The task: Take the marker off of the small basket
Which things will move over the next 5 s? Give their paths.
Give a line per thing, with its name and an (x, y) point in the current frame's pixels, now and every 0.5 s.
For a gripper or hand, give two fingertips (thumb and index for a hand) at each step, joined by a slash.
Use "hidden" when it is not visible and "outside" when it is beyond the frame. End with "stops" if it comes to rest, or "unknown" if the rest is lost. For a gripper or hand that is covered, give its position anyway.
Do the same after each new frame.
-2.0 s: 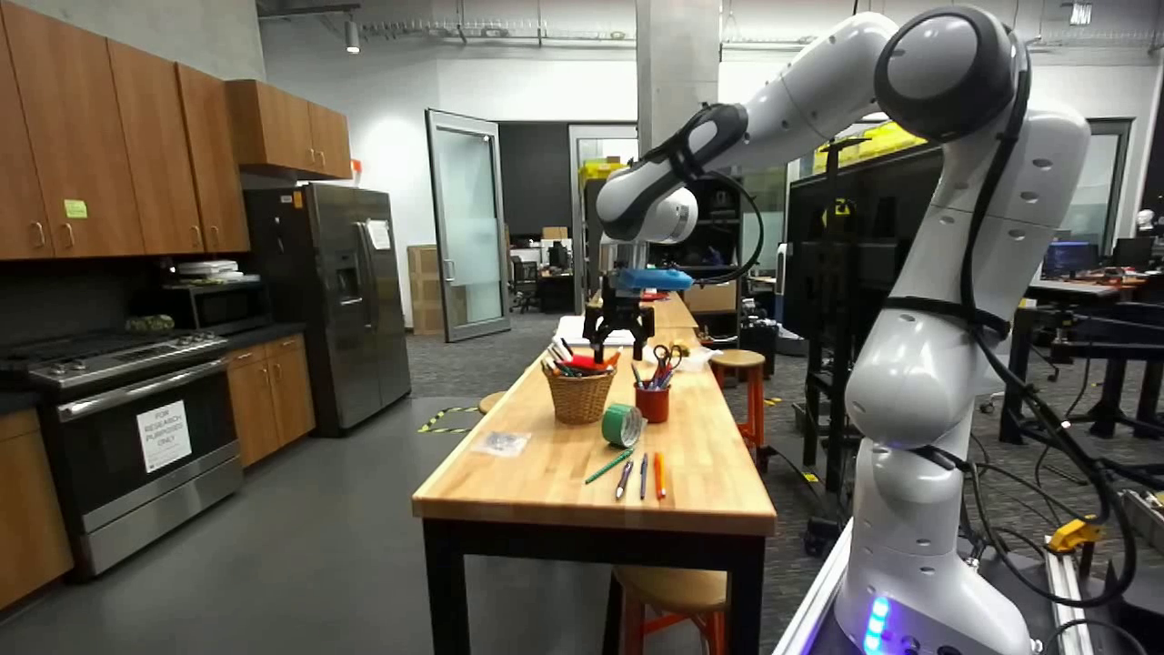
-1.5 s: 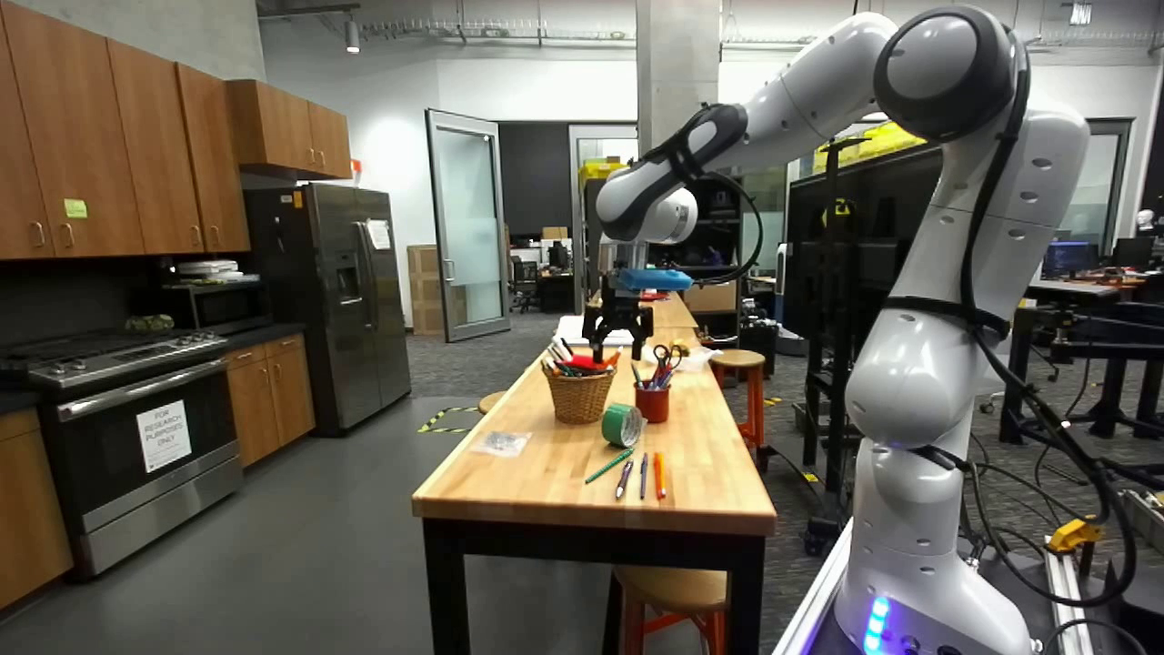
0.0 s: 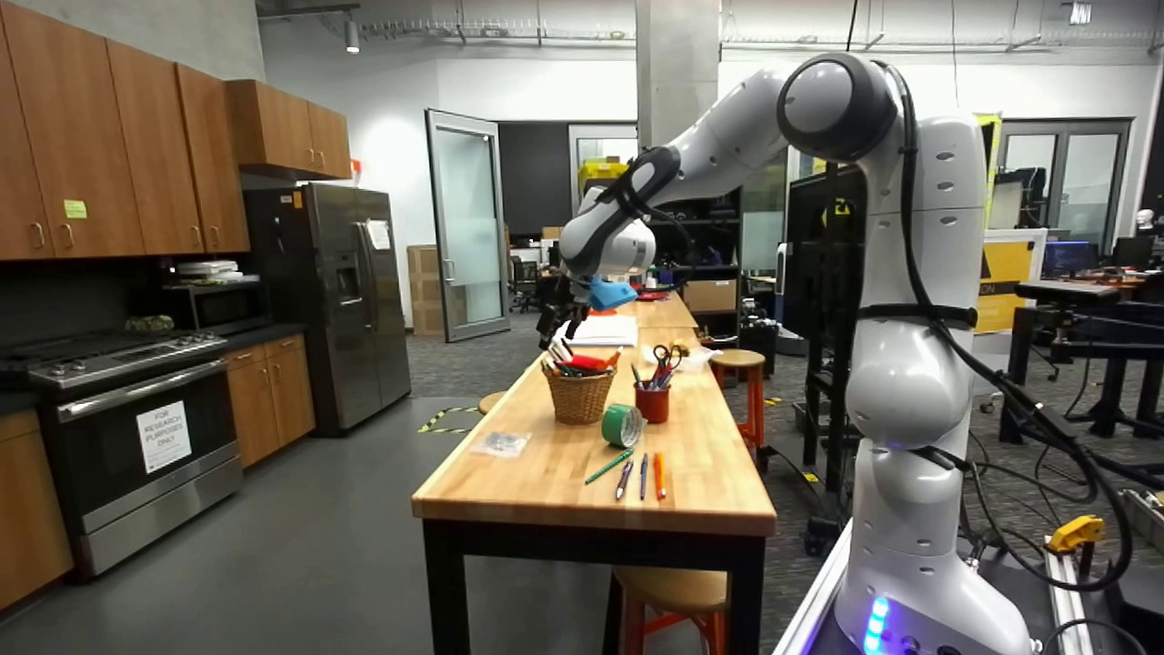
gripper: (568, 338)/(544, 349) (567, 338)/(544, 348) (583, 336)/(563, 350) (601, 332)/(583, 348) (602, 334)/(587, 353) (601, 342)/(588, 362) (600, 336)/(588, 357) (596, 336)/(583, 357) (591, 343)/(582, 358) (580, 355)/(577, 358) (574, 351)/(574, 352)

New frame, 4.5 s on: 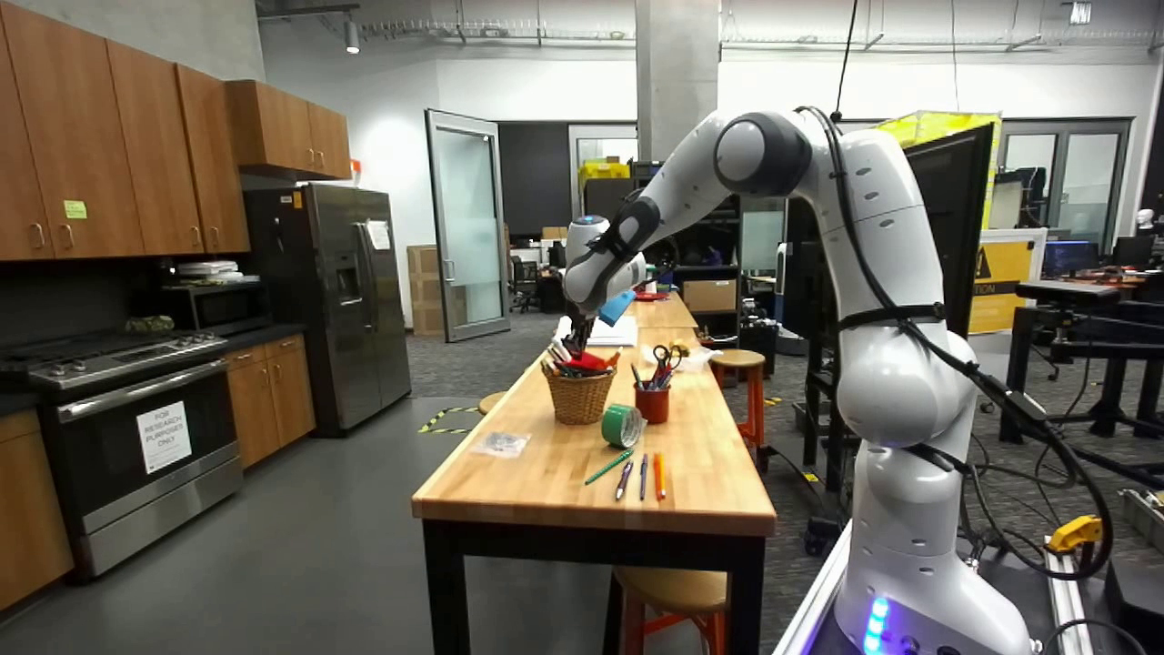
pink sticky note pad: (586, 362) (581, 359) (569, 340) (533, 330) (489, 338) (454, 366) (451, 392) (471, 414) (500, 432) (508, 447) (515, 462)
gripper: (581, 355)/(578, 358) (574, 352)/(574, 353) (567, 327)/(567, 327) (527, 313)/(527, 313) (492, 320)/(491, 320) (450, 353)/(449, 353) (446, 374)/(446, 373) (471, 401)/(471, 401) (507, 417)/(506, 417) (536, 427)/(514, 424) (548, 413)/(505, 407)

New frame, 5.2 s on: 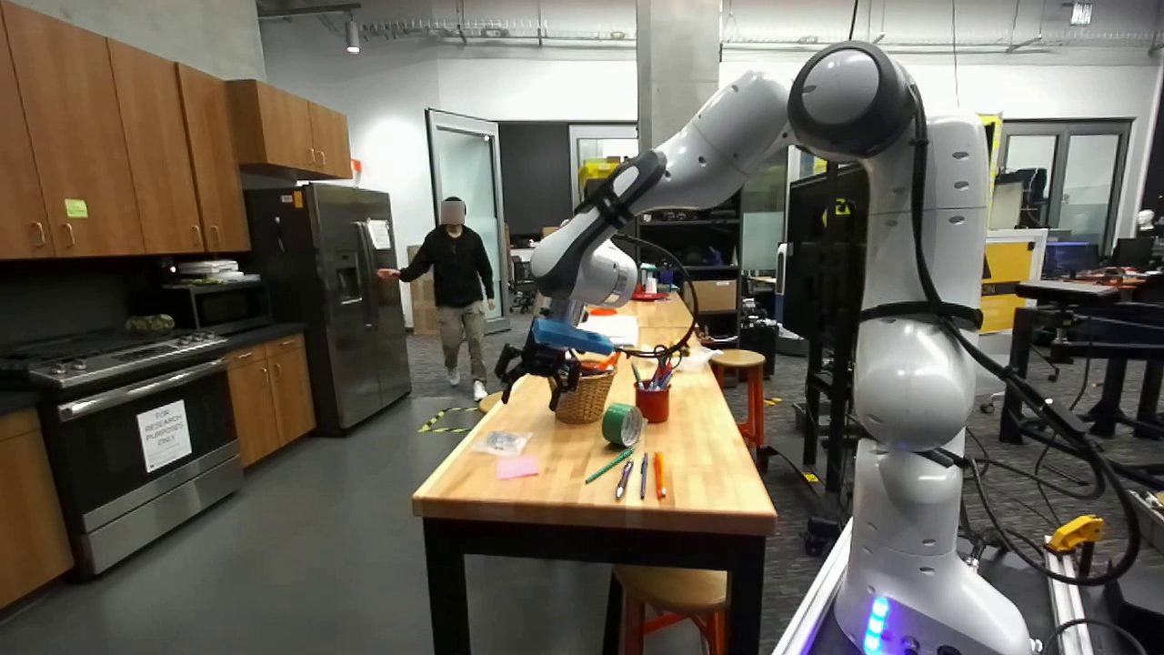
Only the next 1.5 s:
stainless steel refrigerator door: (384, 300) (385, 300) (396, 299) (411, 297)
hand on the right: (487, 307)/(491, 311) (491, 314)/(495, 318) (461, 324)/(465, 327) (438, 329)/(442, 333)
gripper: (550, 410)/(506, 404) (567, 403)/(525, 403) (602, 393)/(567, 398) (621, 379)/(595, 386)

